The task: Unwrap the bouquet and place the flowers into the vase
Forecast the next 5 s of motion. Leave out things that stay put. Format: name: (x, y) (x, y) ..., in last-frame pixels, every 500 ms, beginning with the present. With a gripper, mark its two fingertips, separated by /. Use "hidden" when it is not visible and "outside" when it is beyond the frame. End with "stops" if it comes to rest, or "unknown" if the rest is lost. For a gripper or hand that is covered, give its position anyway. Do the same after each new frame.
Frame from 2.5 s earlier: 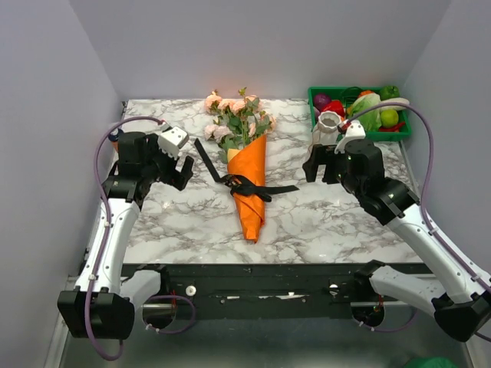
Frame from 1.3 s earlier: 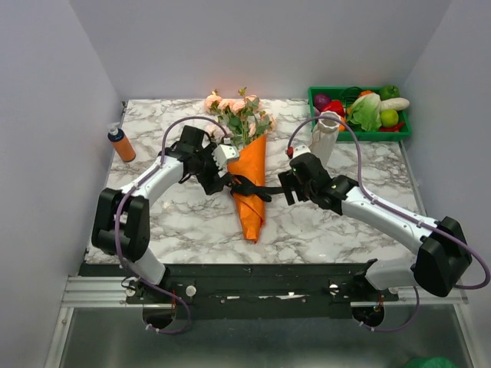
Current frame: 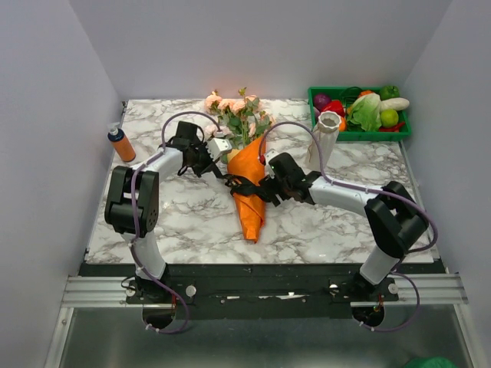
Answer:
robot's left gripper: (212, 170)/(212, 170) (211, 168)/(218, 184) (224, 170)/(227, 184) (219, 173)/(221, 182) (221, 175)/(221, 175) (214, 161)/(214, 161) (213, 165)/(213, 165) (206, 163)/(206, 163) (201, 168)/(201, 168) (201, 173)/(201, 173) (200, 176)/(200, 176)
robot's right gripper: (274, 196)/(291, 183) (267, 195)/(283, 182) (268, 193)/(276, 188) (273, 193)/(273, 193) (274, 195)/(286, 189) (264, 192)/(277, 182) (262, 184)/(262, 184) (278, 180)/(278, 180) (256, 179)/(277, 179) (248, 179)/(263, 185) (249, 178)/(259, 183)

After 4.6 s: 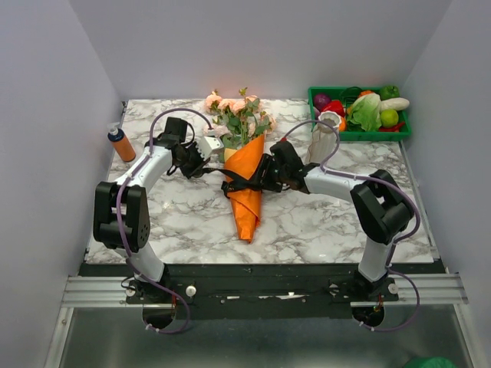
black ribbon: (239, 181) (238, 180) (238, 180) (239, 179) (238, 182) (232, 199) (236, 204) stops
robot's left gripper: (200, 174)/(200, 174) (199, 176)/(199, 176) (199, 176)/(199, 176) (197, 174)/(197, 174) (163, 170)/(163, 170) (119, 176)/(143, 189) (200, 152)/(214, 171) (226, 152)/(234, 165) (229, 159)/(235, 169) (232, 165)/(233, 166) (231, 155)/(231, 155)
robot's right gripper: (249, 182)/(261, 187) (250, 176)/(261, 181) (252, 166)/(262, 172) (262, 172)/(262, 172) (302, 149)/(302, 149) (340, 163)/(363, 177) (354, 160)/(381, 172) (339, 159)/(363, 163) (331, 157)/(354, 160) (329, 155)/(350, 156) (329, 155)/(349, 156)

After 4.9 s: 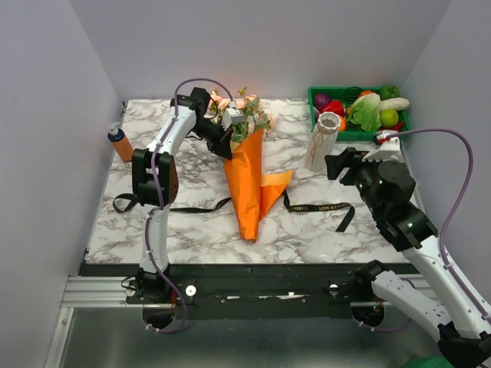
orange wrapping paper: (252, 185) (242, 177) (245, 179) (247, 179) (246, 179) (248, 182) (249, 182) (249, 182) (249, 182) (247, 181) (243, 181)
robot's left gripper: (232, 158)/(232, 158) (227, 142)/(233, 156) (213, 155)/(222, 168) (220, 165)/(223, 172) (220, 164)/(220, 164) (224, 150)/(228, 161) (218, 165)/(220, 178) (221, 162)/(221, 175) (221, 172)/(220, 179) (220, 174)/(220, 174) (222, 155)/(222, 155)
robot's right gripper: (328, 155)/(348, 156) (330, 156)/(351, 157) (328, 158)/(349, 159) (327, 159)/(348, 159) (326, 159)/(348, 159) (331, 158)/(352, 159) (326, 162)/(347, 161) (315, 164)/(335, 160) stops

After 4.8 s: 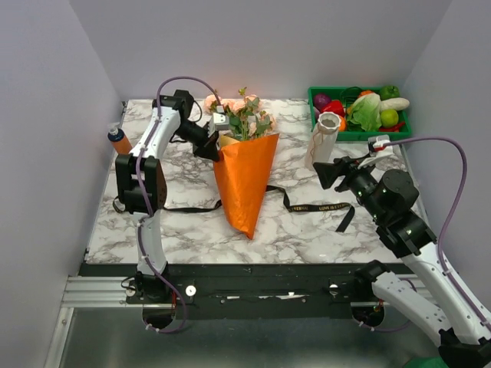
orange wrapping paper: (244, 179) (242, 185) (246, 188) (249, 192) (259, 195) (271, 199) stops
robot's left gripper: (219, 160)/(219, 160) (239, 160)/(239, 161) (271, 175)/(274, 190) (294, 161)/(300, 179) (318, 179)/(323, 197) (338, 172)/(347, 194) (262, 142)/(279, 154) (250, 158)/(266, 168) (242, 167)/(254, 175) (249, 165)/(249, 165) (244, 164)/(252, 169)
robot's right gripper: (315, 162)/(334, 159) (321, 162)/(340, 158) (330, 167)/(351, 164) (336, 169)/(359, 166) (346, 169)/(371, 168) (358, 166)/(384, 166) (356, 167)/(382, 164) (339, 175)/(363, 170) (337, 176)/(361, 171) stops

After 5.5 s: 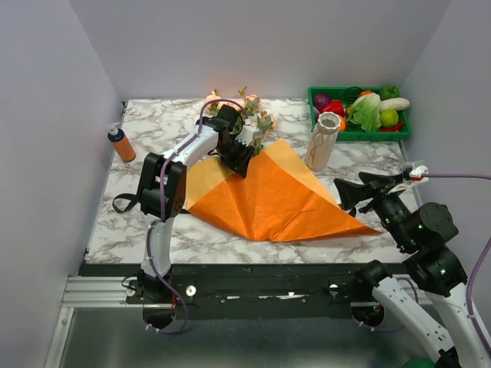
orange wrapping paper: (269, 198) (267, 199) (269, 203) (271, 207) (265, 209) (262, 215) (264, 228) (263, 233) (262, 239) (261, 243) (261, 243)
peach rose stem: (258, 143) (258, 143) (258, 143) (258, 143) (258, 143) (258, 143) (258, 143) (258, 143) (258, 143) (261, 132) (271, 86)
robot's left gripper: (237, 172)/(245, 177) (239, 181)/(239, 181) (243, 173)/(243, 173) (229, 215)/(229, 215) (231, 212)/(223, 232) (241, 163)/(239, 189) (218, 154)/(228, 163) (203, 181)/(214, 187) (198, 178)/(210, 185) (192, 178)/(204, 185) (188, 182)/(200, 188)
robot's right gripper: (336, 178)/(358, 172) (337, 177)/(358, 171) (330, 174)/(351, 168) (320, 165)/(340, 160) (282, 190)/(299, 183) (265, 243)/(279, 230) (277, 179)/(295, 174) (250, 166)/(263, 163) (250, 170)/(261, 167) (254, 165)/(254, 165) (259, 129)/(259, 129)

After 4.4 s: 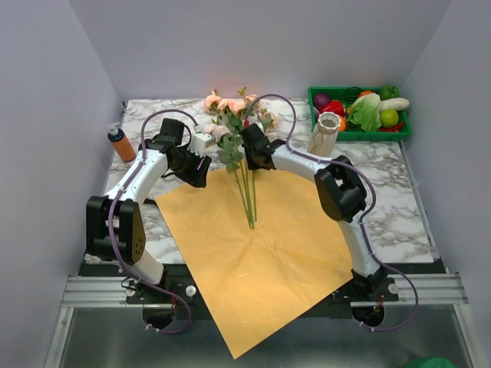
peach rose stem: (258, 143) (268, 98) (289, 57) (352, 35) (350, 40) (348, 66) (345, 101) (345, 115) (329, 98) (322, 95) (315, 100)
robot's left gripper: (194, 178)/(205, 185) (189, 181)/(201, 188) (183, 180)/(201, 190) (179, 172)/(199, 183) (179, 169)/(198, 180) (174, 168)/(194, 179) (173, 169)/(193, 180) (171, 170)/(192, 179) (166, 168)/(188, 180) stops
robot's right gripper: (252, 166)/(256, 165) (257, 147)/(257, 147) (284, 78)/(284, 78) (345, 47)/(345, 47) (343, 51)/(343, 51) (335, 83)/(336, 83) (330, 91)/(351, 89) (273, 141)/(285, 134) (245, 156)/(255, 152) (244, 164)/(254, 160) (241, 165)/(247, 163)

